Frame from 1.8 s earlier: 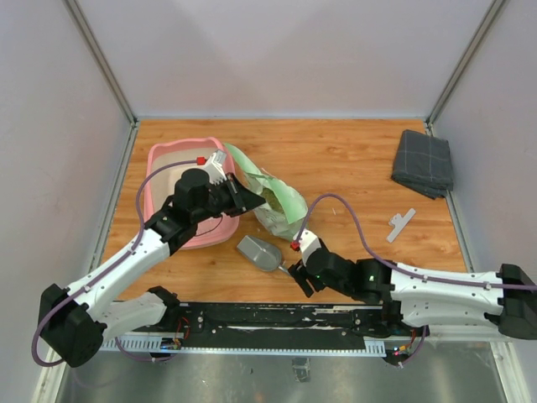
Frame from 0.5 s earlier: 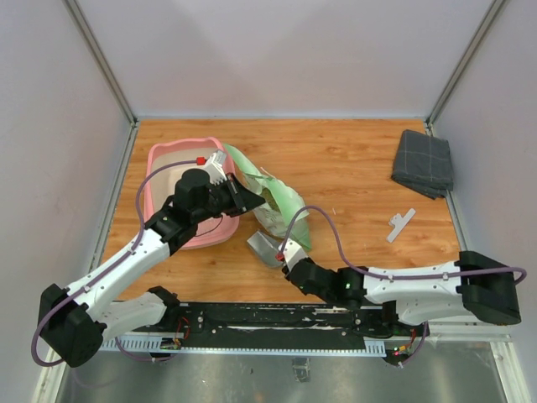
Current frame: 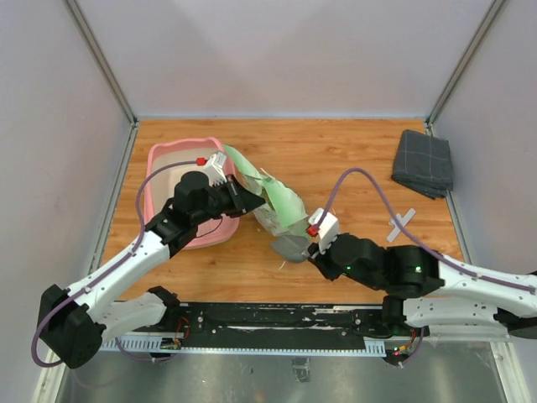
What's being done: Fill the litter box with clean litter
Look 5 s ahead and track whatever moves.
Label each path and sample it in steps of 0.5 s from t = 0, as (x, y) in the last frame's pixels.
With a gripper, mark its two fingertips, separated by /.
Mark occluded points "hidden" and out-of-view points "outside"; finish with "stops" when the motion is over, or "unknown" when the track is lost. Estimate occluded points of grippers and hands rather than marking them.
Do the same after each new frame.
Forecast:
green litter bag: (273, 198) (271, 198) (273, 202) (271, 203) (266, 216) (260, 218) (256, 218) (254, 218) (254, 219) (251, 222) (250, 222)
metal scoop: (295, 250) (302, 241) (295, 210) (287, 205) (285, 211) (285, 226) (280, 225) (275, 213) (267, 187) (262, 189) (258, 206)
robot's left gripper: (265, 200)/(265, 200) (271, 200)/(271, 200) (271, 199)/(271, 199) (267, 202)/(267, 202) (251, 202)/(254, 201) (230, 203)/(237, 201) (193, 200)/(212, 195) (216, 199)/(226, 196) (236, 197)/(241, 191) (238, 182)/(239, 177) (241, 186)/(241, 185)
robot's right gripper: (309, 256)/(313, 251) (324, 251)/(328, 244) (313, 221)/(317, 214) (302, 213)/(308, 207) (296, 219)/(301, 213) (293, 231)/(298, 225) (295, 240)/(298, 232) (289, 224)/(293, 216) (295, 200)/(299, 192) (284, 214)/(288, 205) (282, 224)/(285, 216)

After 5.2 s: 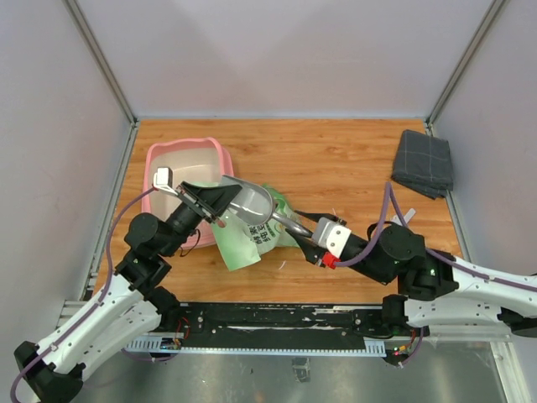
green litter bag: (250, 222) (250, 222) (250, 222) (250, 222) (248, 222) (247, 221) (265, 218) (258, 218) (254, 224) (255, 219) (263, 217)
metal scoop: (258, 206) (256, 205) (255, 207) (259, 208) (279, 217) (291, 244) (278, 263) (257, 252) (256, 258) (265, 248) hidden
robot's left gripper: (240, 186)/(240, 185) (238, 187)/(238, 186) (237, 190)/(238, 189) (232, 191)/(235, 185) (198, 211)/(210, 205) (228, 241)/(237, 237) (257, 205)/(257, 205) (235, 197)/(236, 196) (202, 208)/(212, 203) (203, 213)/(219, 205) (203, 202)/(217, 194)
robot's right gripper: (285, 228)/(293, 212) (287, 227)/(295, 209) (277, 223)/(281, 214) (281, 223)/(284, 216) (313, 232)/(316, 225) (322, 256)/(324, 249) (312, 274)/(313, 267) (283, 268)/(286, 262) (276, 277)/(280, 273) (286, 265)/(291, 262) (283, 261)/(288, 256)

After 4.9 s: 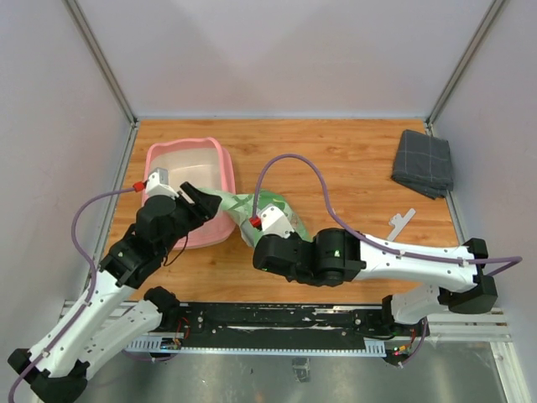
green litter bag: (263, 217) (264, 216) (265, 215) (267, 215) (271, 214) (279, 217) (282, 216) (281, 217) (277, 222) (274, 226) (272, 226)
metal scoop: hidden hidden hidden hidden (301, 229) (316, 230) (322, 221) (309, 225) (299, 228) (292, 234) (288, 233)
robot's left gripper: (205, 204)/(219, 196) (203, 195)/(214, 188) (221, 194)/(221, 194) (234, 194)/(234, 194) (247, 183)/(247, 183) (266, 180)/(266, 180) (264, 178)/(264, 178) (262, 183)/(262, 183) (253, 200)/(253, 200) (244, 209)/(244, 209) (241, 210)/(241, 210)
robot's right gripper: (284, 261)/(289, 257) (280, 258)/(285, 253) (288, 259)/(292, 253) (302, 264)/(306, 258) (313, 240)/(318, 234) (334, 248)/(338, 243) (339, 235)/(343, 230) (324, 239)/(328, 234) (320, 241)/(323, 236) (309, 246)/(312, 241) (303, 245)/(306, 240)

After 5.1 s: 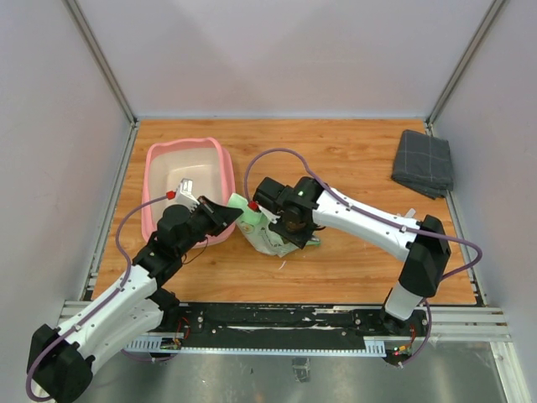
metal scoop: (287, 233) (288, 233) (287, 233) hidden hidden (281, 229) (290, 232) (297, 233) (299, 232) stops
robot's left gripper: (241, 210)/(241, 210) (240, 209)/(240, 209) (240, 209)/(240, 209) (240, 209)/(240, 209) (240, 208)/(240, 208) (238, 202)/(238, 202) (237, 202)/(237, 202) (238, 198)/(238, 198) stops
robot's right gripper: (301, 245)/(306, 238) (303, 243)/(310, 233) (302, 236)/(305, 232) (300, 241)/(303, 236) (298, 240)/(301, 235) (306, 240)/(309, 236) (316, 246)/(319, 242) (319, 244)/(322, 240) (319, 245)/(322, 241) (323, 244)/(326, 240) (325, 244)/(328, 239)

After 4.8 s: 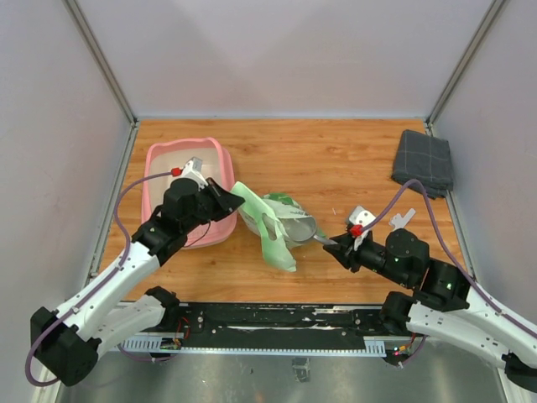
green litter bag: (274, 223) (274, 227) (274, 231) (279, 227) (282, 224) (285, 223) (282, 228) (282, 226) (281, 230) (279, 227) (277, 223)
metal scoop: (303, 231) (296, 238) (292, 241) (303, 231) hidden hidden hidden hidden hidden hidden (295, 233)
robot's left gripper: (241, 197)/(241, 197) (243, 200)/(243, 200) (237, 206)/(237, 206) (241, 207)/(241, 207) (263, 179)/(263, 179) (248, 201)/(259, 198) (264, 255)/(274, 251) (269, 238)/(269, 238) (260, 238)/(269, 234) (262, 243)/(273, 229) (258, 228)/(258, 228)
robot's right gripper: (325, 244)/(329, 240) (321, 245)/(324, 240) (307, 253)/(310, 248) (318, 242)/(321, 236) (330, 231)/(333, 226) (327, 242)/(330, 237) (313, 247)/(316, 242) (310, 248)/(313, 243) (307, 232)/(310, 228) (319, 242)/(322, 237) (311, 239)/(315, 234)

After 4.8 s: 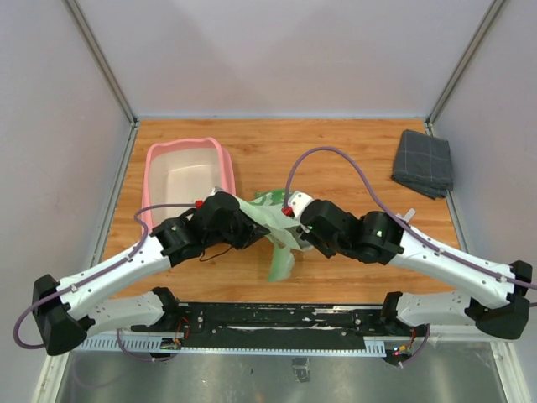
green litter bag: (279, 224) (274, 220) (269, 216) (266, 211) (264, 204) (263, 197) (262, 191) (261, 189) (262, 188) stops
metal scoop: (295, 233) hidden hidden hidden hidden hidden hidden (268, 206) (271, 205) (277, 204) (281, 204)
robot's left gripper: (267, 231)/(268, 230) (258, 228)/(258, 228) (246, 219)/(252, 211) (222, 205)/(230, 192) (226, 198)/(226, 198) (226, 201)/(226, 201) (226, 202)/(226, 202) (223, 178)/(223, 178) (223, 172)/(223, 172) (224, 167)/(224, 167) (224, 164)/(224, 164)
robot's right gripper: (317, 240)/(321, 236) (305, 236)/(308, 231) (294, 224)/(298, 219) (298, 226)/(301, 221) (287, 224)/(290, 219) (278, 223)/(281, 219) (269, 215)/(273, 211) (271, 213)/(274, 209) (283, 221)/(287, 217) (290, 221)/(294, 217) (301, 223)/(305, 219)

